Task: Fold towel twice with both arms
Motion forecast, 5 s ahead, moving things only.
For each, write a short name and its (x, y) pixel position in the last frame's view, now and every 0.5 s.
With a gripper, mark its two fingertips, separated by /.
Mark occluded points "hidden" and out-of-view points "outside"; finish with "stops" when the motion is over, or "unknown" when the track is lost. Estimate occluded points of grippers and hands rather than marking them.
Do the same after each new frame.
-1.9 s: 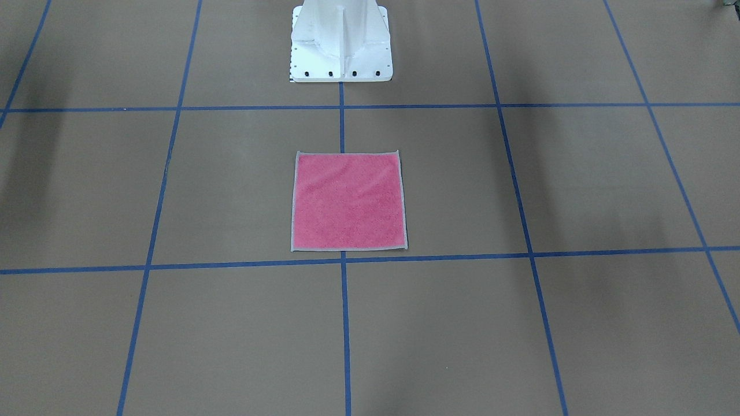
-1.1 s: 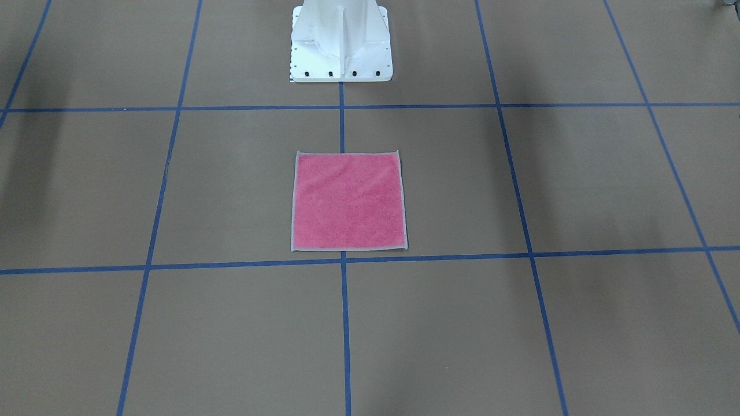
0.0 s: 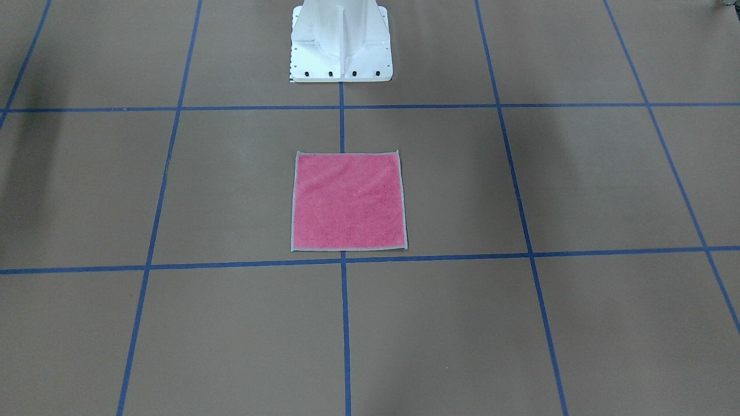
robot's left gripper: outside outside/(731, 162) (661, 188)/(618, 171) (565, 183)/(530, 173) (506, 178)/(473, 173) (449, 165)/(420, 163) (412, 152)/(386, 153) (399, 158)/(383, 159) (398, 158)/(383, 159) (401, 157)/(386, 158) (403, 159)/(391, 159)
robot's right gripper: outside outside outside (42, 167)/(6, 172) (109, 171)/(83, 168) (178, 165)/(160, 158) (217, 157)/(202, 151) (233, 152)/(217, 148) stops

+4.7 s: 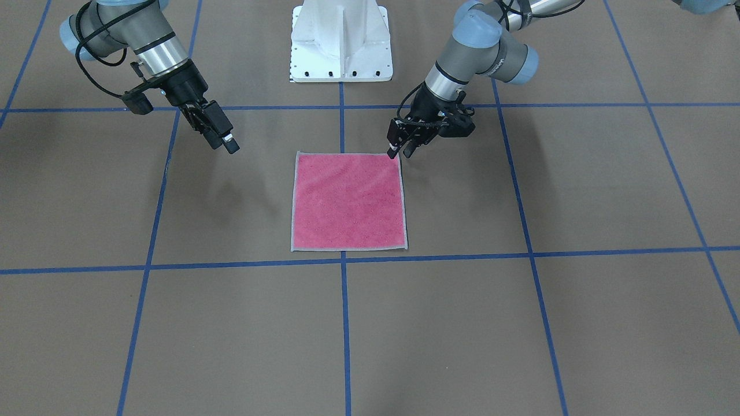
robot's right gripper: (235, 152)/(219, 148) (236, 152)/(220, 148) (238, 152)/(221, 148) (272, 153)/(253, 147) (300, 157)/(284, 149) (305, 155)/(290, 147) (304, 155)/(291, 148) (303, 156)/(290, 148) (306, 156)/(294, 150) (304, 158)/(294, 153) (299, 157)/(299, 157)

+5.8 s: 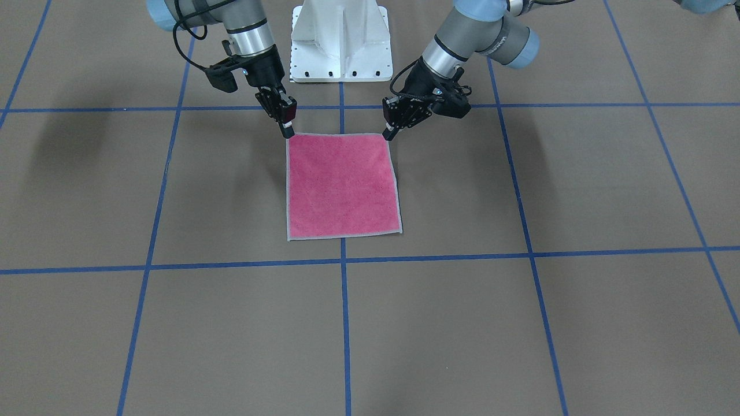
pink and grey towel: (342, 186) (340, 187) (338, 188) (338, 194) (338, 201) (338, 203) stops
robot's left gripper: (385, 141)/(385, 141) (382, 137)/(382, 137) (384, 147)/(384, 147) (384, 166)/(383, 166) (389, 178)/(389, 178) (387, 188)/(387, 188) (391, 193)/(391, 193) (394, 198)/(394, 198) (396, 202)/(394, 202) (414, 202)/(386, 202) (413, 195)/(381, 195)
robot's right gripper: (290, 138)/(290, 138) (283, 135)/(283, 135) (283, 154)/(283, 154) (281, 168)/(281, 168) (278, 181)/(278, 181) (281, 192)/(281, 192) (281, 196)/(281, 196) (280, 198)/(280, 198) (283, 206)/(283, 206) (283, 220)/(265, 209) (270, 224)/(238, 211)

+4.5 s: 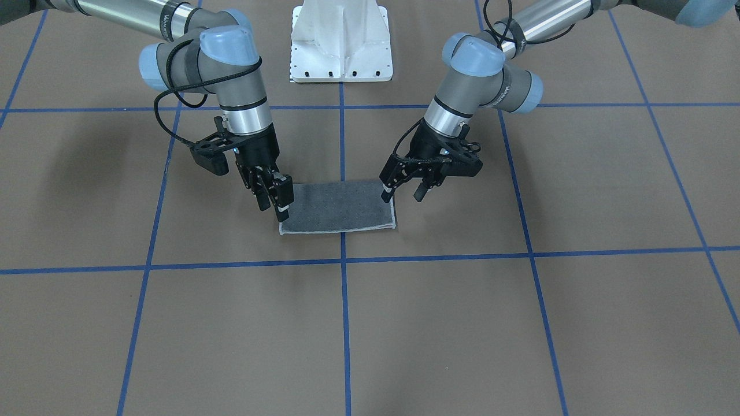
pink and grey towel: (338, 207) (338, 207) (338, 207) (338, 207) (338, 207) (338, 207) (338, 207) (338, 207) (338, 207) (345, 207) (367, 207)
robot's left gripper: (413, 202)/(386, 203) (414, 196)/(382, 196) (409, 189)/(379, 191) (396, 182)/(374, 187) (394, 181)/(376, 187) (394, 183)/(377, 189) (393, 186)/(380, 190) (393, 186)/(380, 189) (390, 187)/(383, 189) (388, 187)/(386, 188) (400, 189)/(400, 189)
robot's right gripper: (283, 219)/(267, 210) (274, 223)/(242, 210) (230, 227)/(189, 217) (217, 225)/(174, 216) stops

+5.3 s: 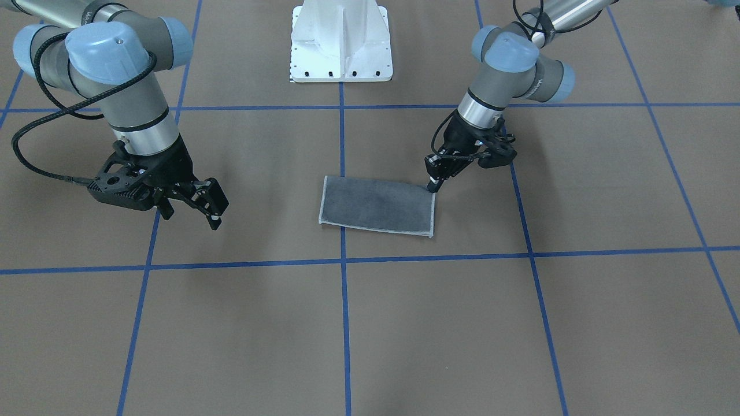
pink and grey towel: (378, 207) (440, 213) (444, 214) (431, 210) (417, 205) (410, 203) stops
robot's left gripper: (430, 192)/(430, 192) (494, 200)/(494, 200) (489, 202)/(489, 202) (439, 191)/(439, 191) (400, 180)/(400, 180) (389, 181)/(389, 181) (394, 184)/(378, 184) (423, 178)/(385, 174) (512, 183)/(468, 175) (667, 185)/(615, 173) outside/(733, 145)
robot's right gripper: (216, 226)/(172, 217) (215, 226)/(171, 217) (215, 226)/(171, 217) (215, 225)/(171, 216) (215, 224)/(171, 215) (215, 223)/(171, 214) (215, 223)/(172, 214) (189, 229)/(143, 222) (64, 233)/(7, 231) outside outside

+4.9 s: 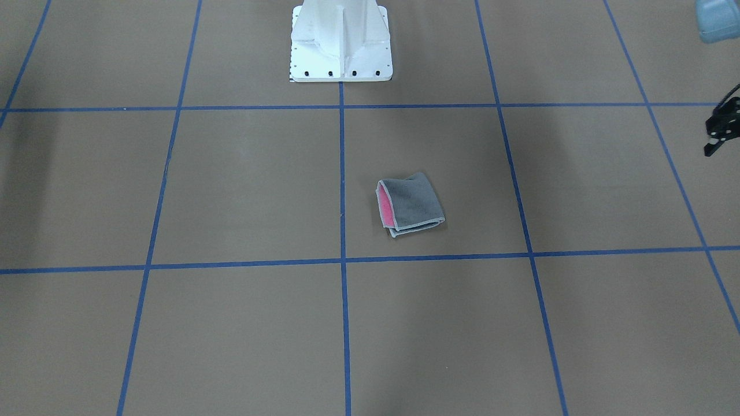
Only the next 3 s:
robot's left gripper: outside/(706, 153) outside outside outside/(737, 116) outside/(734, 112) stops

